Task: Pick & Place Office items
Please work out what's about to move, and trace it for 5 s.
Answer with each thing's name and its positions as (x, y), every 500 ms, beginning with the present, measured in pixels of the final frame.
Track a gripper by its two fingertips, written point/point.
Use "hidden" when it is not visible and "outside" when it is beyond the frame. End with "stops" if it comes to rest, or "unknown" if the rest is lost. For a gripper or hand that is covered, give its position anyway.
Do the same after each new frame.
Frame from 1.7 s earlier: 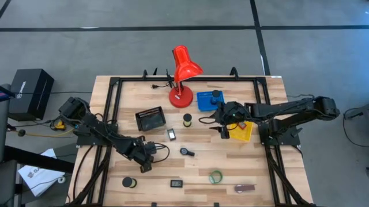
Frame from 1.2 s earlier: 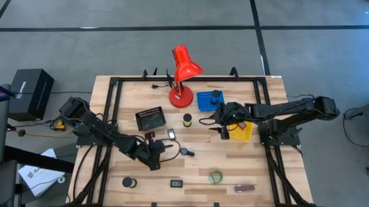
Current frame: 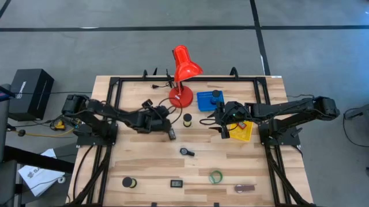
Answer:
robot's left gripper: (164, 107)/(164, 107) (158, 104)/(159, 105) (158, 108)/(159, 108) (157, 115)/(158, 116) (156, 114)/(159, 116) (154, 107)/(157, 109) (154, 108)/(156, 110) (158, 109)/(159, 110) (158, 109)/(160, 110) (169, 119)/(170, 121) (172, 132)/(172, 135)
robot's right gripper: (208, 127)/(207, 118) (208, 127)/(207, 118) (208, 127)/(207, 118) (209, 128)/(208, 118) (208, 127)/(207, 118) (208, 128)/(207, 118) (208, 127)/(207, 118) (208, 127)/(207, 118) (208, 128)/(207, 118) (203, 123)/(202, 114) (203, 123)/(202, 113)

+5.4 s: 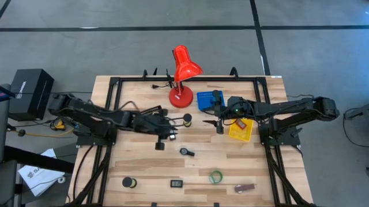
robot's left gripper: (178, 130)/(178, 132) (176, 133)/(175, 137) (175, 132)/(171, 139) (173, 133)/(168, 140) (174, 134)/(166, 138) (174, 134)/(166, 136) (171, 133)/(166, 136) (171, 135)/(168, 140) (170, 135)/(169, 141) (179, 132)/(178, 138) (190, 123)/(190, 129)
robot's right gripper: (202, 120)/(203, 111) (203, 116)/(203, 107) (203, 117)/(203, 107) (204, 118)/(205, 109) (204, 118)/(205, 109) (204, 118)/(205, 109) (204, 118)/(205, 109) (204, 118)/(205, 109) (204, 118)/(205, 109) (206, 133)/(204, 123) (197, 135)/(196, 125)

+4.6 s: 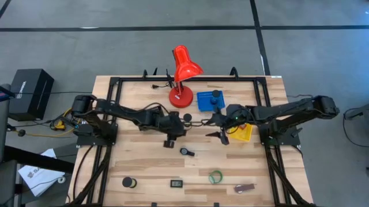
small black digital clock: hidden hidden (190, 124) (192, 124) (193, 123) (193, 123) (193, 123) (193, 123) (194, 123) (199, 125) hidden
robot's left gripper: (182, 130)/(181, 135) (190, 123)/(190, 129) (190, 121)/(190, 126) stops
robot's right gripper: (205, 135)/(203, 126) (196, 134)/(194, 124) (196, 132)/(195, 123) (194, 125)/(195, 116) (193, 128)/(192, 118) (193, 126)/(192, 120) (193, 127)/(192, 119) (192, 126)/(192, 120) (192, 126)/(192, 120) (198, 129)/(198, 123) (224, 125)/(225, 120)

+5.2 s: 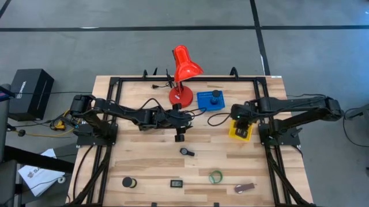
robot's left gripper: (192, 119)/(192, 126) (192, 120)/(192, 125) (192, 120)/(192, 125) (192, 119)/(193, 125) (192, 119)/(193, 125) (192, 120)/(193, 125) (191, 115)/(192, 121) (186, 108)/(187, 114) stops
robot's right gripper: (237, 125)/(238, 120) (242, 126)/(244, 122) (243, 130)/(245, 126) (243, 131)/(244, 128) (232, 145)/(231, 140) (224, 137)/(223, 133) (211, 123)/(211, 118) (199, 122)/(200, 111) (185, 121)/(187, 110) (182, 123)/(183, 112) (182, 123)/(182, 113)

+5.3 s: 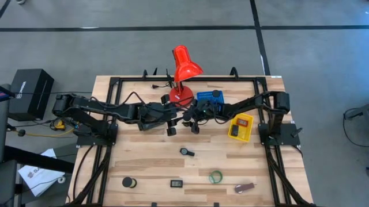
yellow hourglass with black caps: (187, 120) (189, 119) (193, 116) (202, 106) (204, 98) stops
robot's left gripper: (184, 110)/(186, 116) (184, 110)/(186, 116) (184, 110)/(186, 116) (184, 110)/(186, 116) (184, 110)/(186, 116) (184, 110)/(186, 116) (184, 110)/(186, 116) (184, 110)/(186, 116) (184, 110)/(186, 116) (184, 111)/(185, 117) (187, 125)/(187, 130)
robot's right gripper: (182, 123)/(182, 114) (183, 122)/(183, 115) (188, 120)/(188, 113) (198, 107)/(200, 100) (199, 98)/(202, 92) (200, 96)/(203, 89) (200, 96)/(203, 89) (201, 96)/(204, 88) (202, 98)/(204, 90) (218, 116)/(218, 108) (225, 118)/(225, 109)

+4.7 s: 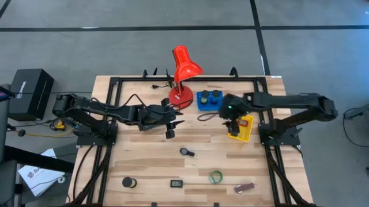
robot's left gripper: (183, 115)/(185, 120) (193, 134)/(192, 140) (197, 150)/(196, 158) (194, 148)/(193, 155) (193, 148)/(192, 150) (171, 110)/(172, 113) (147, 112)/(149, 113) (146, 113)/(150, 116) (158, 109)/(161, 112) (164, 120)/(166, 123) (166, 124)/(167, 127)
robot's right gripper: (222, 123)/(222, 114) (227, 113)/(227, 103) (225, 114)/(226, 104) (222, 118)/(222, 108) (222, 118)/(222, 109) (222, 118)/(222, 108) (222, 118)/(222, 108) (221, 118)/(221, 108) (221, 117)/(221, 108) (220, 117)/(220, 107) (215, 114)/(216, 104)

